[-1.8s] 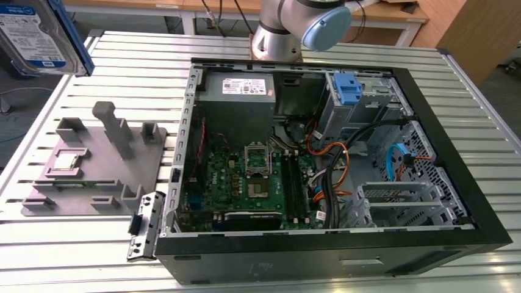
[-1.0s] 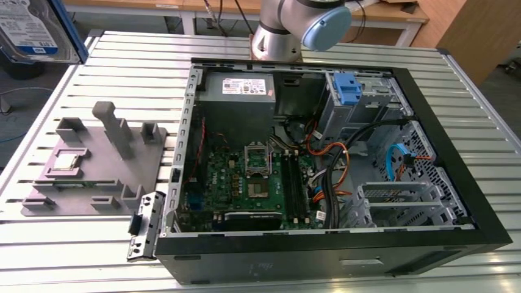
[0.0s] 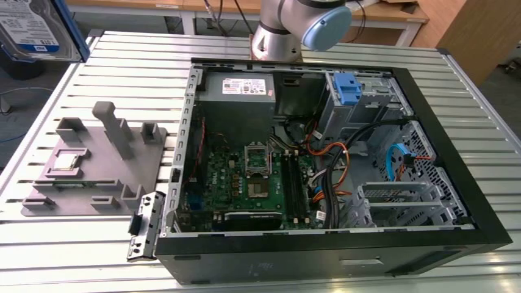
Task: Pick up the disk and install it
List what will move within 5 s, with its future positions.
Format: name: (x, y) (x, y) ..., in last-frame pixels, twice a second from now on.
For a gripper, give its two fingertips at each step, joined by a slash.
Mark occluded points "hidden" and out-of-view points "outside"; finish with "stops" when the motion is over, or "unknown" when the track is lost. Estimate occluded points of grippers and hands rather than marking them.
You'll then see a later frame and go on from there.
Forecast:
hard disk in blue caddy: (28, 15) (41, 15) (57, 15) (72, 16) (85, 16) (102, 17) (117, 17) (133, 17) (149, 17) (167, 18) (185, 18)

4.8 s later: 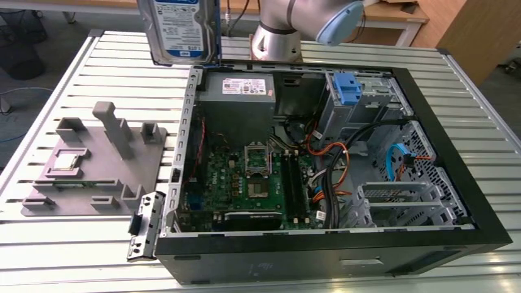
hard disk in blue caddy: (178, 18) (195, 18) (211, 18) (227, 18) (240, 18) (243, 18) (244, 18) (244, 19) stops

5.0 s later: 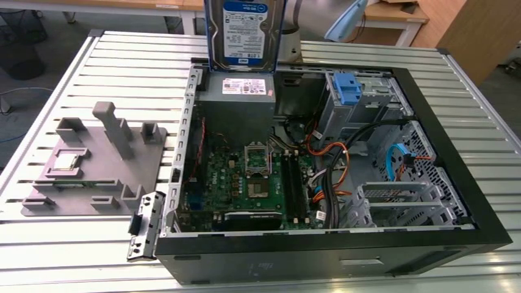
hard disk in blue caddy: (244, 23) (245, 24) (245, 24) (245, 24) (245, 24) (246, 27) (246, 31) (247, 34) (248, 38) (253, 41) (261, 43)
gripper: outside outside/(243, 1) outside/(243, 2) outside/(243, 2) outside/(243, 2) outside/(243, 2) outside/(244, 6) (245, 0)/(245, 11) (246, 5)/(246, 16) (249, 9)/(249, 20) (260, 11)/(260, 22)

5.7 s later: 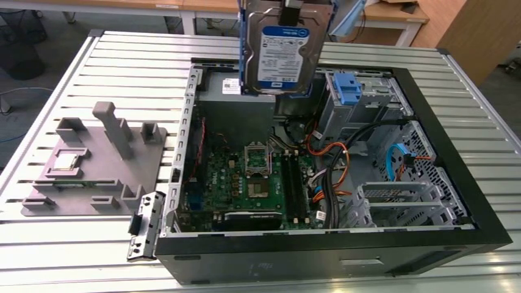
hard disk in blue caddy: (282, 45) (295, 45) (303, 46) (305, 46) (306, 47) (307, 49) (307, 51) (308, 53) stops
gripper: (283, 12)/(284, 24) (298, 13)/(300, 25) (305, 14)/(307, 25) (306, 14)/(309, 25) (307, 14)/(309, 25) (307, 15)/(310, 26) (308, 17)/(311, 29) (309, 21)/(312, 33) stops

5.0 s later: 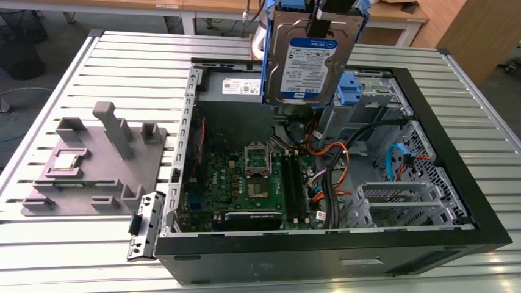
hard disk in blue caddy: (309, 55) (314, 56) (320, 56) (328, 57) (334, 61) (337, 67) (341, 73) (344, 80) (347, 88) (349, 94) (351, 97)
gripper: (310, 23)/(312, 35) (313, 23)/(316, 35) (322, 23)/(325, 36) (332, 24)/(335, 36) (337, 28)/(341, 41) (341, 34)/(345, 47) (344, 40)/(349, 54) (347, 47)/(352, 62) (350, 55)/(355, 70) (354, 62)/(359, 78) (355, 64)/(360, 80)

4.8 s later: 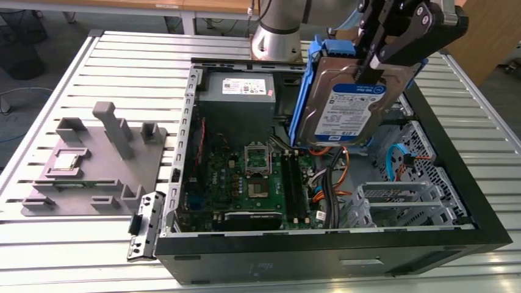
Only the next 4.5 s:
hard disk in blue caddy: (351, 97) (351, 98) (352, 99) (353, 100) (354, 102) (354, 103) (355, 104) (355, 106) (356, 107) (359, 115)
gripper: (355, 64)/(360, 80) (355, 64)/(360, 80) (355, 65)/(361, 82) (356, 67)/(362, 83) (357, 69)/(363, 85) (358, 70)/(364, 87) (358, 71)/(364, 88) (358, 71)/(364, 88) (360, 75)/(366, 92) (362, 82)/(369, 100)

